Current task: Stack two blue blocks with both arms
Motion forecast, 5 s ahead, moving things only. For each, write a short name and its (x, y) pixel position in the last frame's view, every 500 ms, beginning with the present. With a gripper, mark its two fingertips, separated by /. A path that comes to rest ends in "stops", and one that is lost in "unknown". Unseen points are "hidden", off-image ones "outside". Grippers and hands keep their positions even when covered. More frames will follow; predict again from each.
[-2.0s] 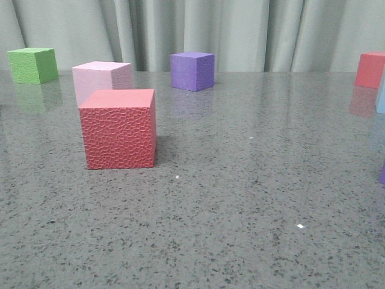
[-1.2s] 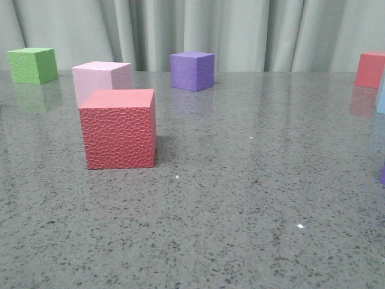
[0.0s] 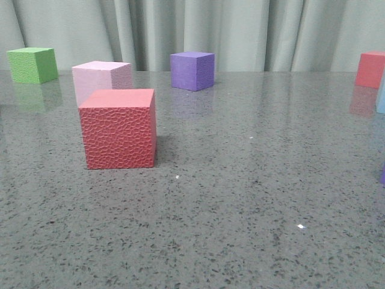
light blue block: (383, 94) (383, 94) (383, 94) (383, 94) (383, 94) (383, 94) (383, 94) (383, 94) (383, 94) (383, 95) (368, 39)
robot's right gripper: outside outside outside outside outside outside outside outside (379, 84)/outside (384, 85)/outside (351, 35)/outside

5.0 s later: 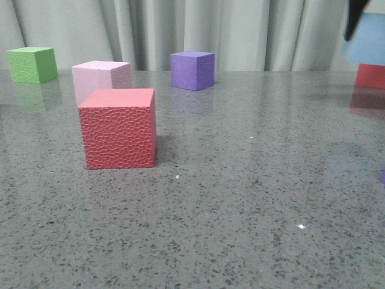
light blue block: (368, 39) (286, 43) (250, 66) (235, 82) (234, 88) stops
robot's right gripper: (351, 35)/outside (261, 38)/(296, 44) (216, 64)/(248, 70) (214, 79)/(246, 85) (210, 78)/(249, 85) (206, 57)/(245, 65) outside outside outside outside outside

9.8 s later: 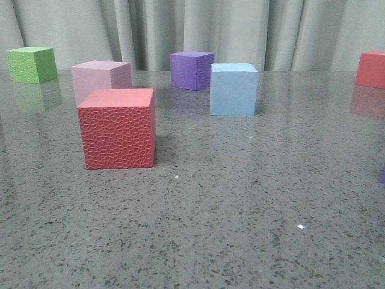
light blue block: hidden (185, 0) (201, 1) (218, 2) (225, 13) (229, 23) (229, 30) (230, 31) (231, 37) stops
robot's left gripper: outside outside outside outside outside outside/(224, 7) (216, 0)/(224, 10) (217, 2)/(225, 12) (218, 12)/(225, 22) stops

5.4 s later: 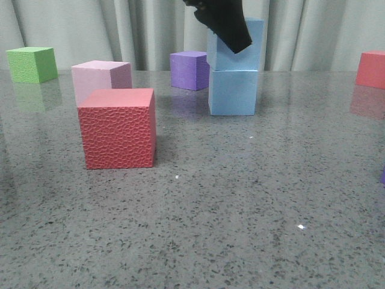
robot's left gripper: (216, 10)/(227, 24) outside/(227, 10) outside outside outside outside outside outside outside outside outside

